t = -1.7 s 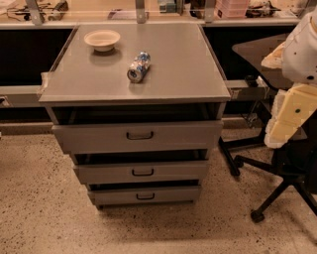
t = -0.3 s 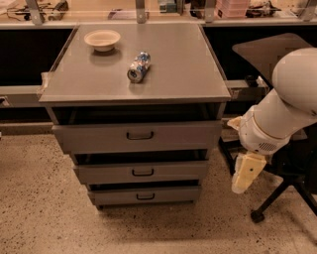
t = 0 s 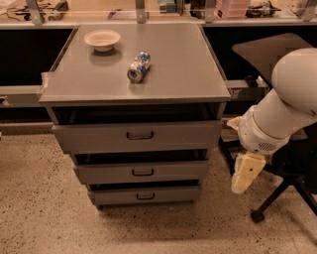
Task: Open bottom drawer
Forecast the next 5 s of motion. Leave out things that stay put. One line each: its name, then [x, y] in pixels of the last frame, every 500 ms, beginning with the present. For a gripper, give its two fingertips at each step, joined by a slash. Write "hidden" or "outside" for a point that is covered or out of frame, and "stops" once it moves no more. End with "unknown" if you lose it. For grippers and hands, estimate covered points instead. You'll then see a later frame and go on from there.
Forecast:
robot gripper with yellow fingers: [227, 124]/[237, 191] [220, 138]/[227, 200] [215, 147]/[224, 204] [213, 154]/[224, 207] [211, 162]/[224, 210] [213, 178]/[227, 223] [210, 183]/[223, 227] [202, 183]/[214, 227] [193, 185]/[204, 228] [186, 186]/[199, 228] [183, 188]/[193, 228]

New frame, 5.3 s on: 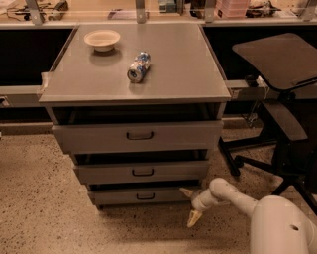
gray drawer with black handle: [145, 193] [145, 193] [145, 193] [145, 194] [145, 197] [145, 199] [145, 199] [145, 202] [145, 210] stops
robot gripper with yellow fingers: [180, 189]/[189, 227] [178, 183]/[185, 220] [176, 184]/[181, 213] [175, 186]/[177, 207] [175, 191]/[177, 208] [175, 194]/[180, 216] [172, 191]/[179, 221] [173, 201]/[177, 220] [175, 219]/[177, 229] [173, 213]/[178, 229] [171, 203]/[183, 240]

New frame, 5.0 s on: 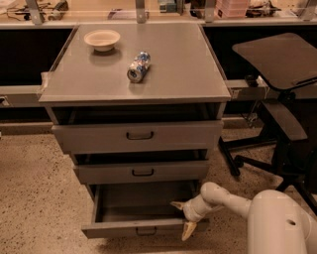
gray drawer with black handle: [145, 210] [145, 210] [145, 211] [145, 212] [145, 212] [145, 212] [145, 212] [145, 213] [145, 216] [145, 218] [145, 220]
robot gripper with yellow fingers: [171, 203]/[183, 240] [169, 216]/[180, 246] [172, 231]/[179, 250] [175, 238]/[182, 252] [174, 223]/[186, 252] [174, 213]/[188, 252] [176, 216]/[185, 245] [177, 223]/[182, 239] [178, 228]/[181, 242] [178, 234]/[180, 244] [177, 237]/[180, 246]

